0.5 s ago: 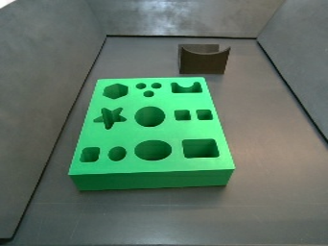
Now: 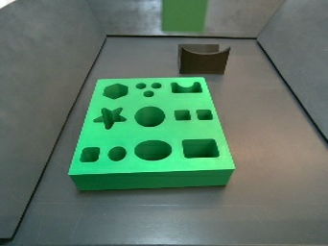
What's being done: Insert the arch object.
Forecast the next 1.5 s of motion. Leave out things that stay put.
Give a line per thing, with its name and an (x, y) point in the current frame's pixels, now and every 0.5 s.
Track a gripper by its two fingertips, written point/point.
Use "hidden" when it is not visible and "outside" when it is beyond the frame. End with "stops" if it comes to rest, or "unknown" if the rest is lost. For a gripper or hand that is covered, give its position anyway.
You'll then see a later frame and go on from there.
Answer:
green arch block: (184, 6) (195, 28) (193, 54) (192, 61)
robot gripper: outside (174, 18)/(217, 19) (175, 47)/(213, 48) (174, 54)/(211, 55)

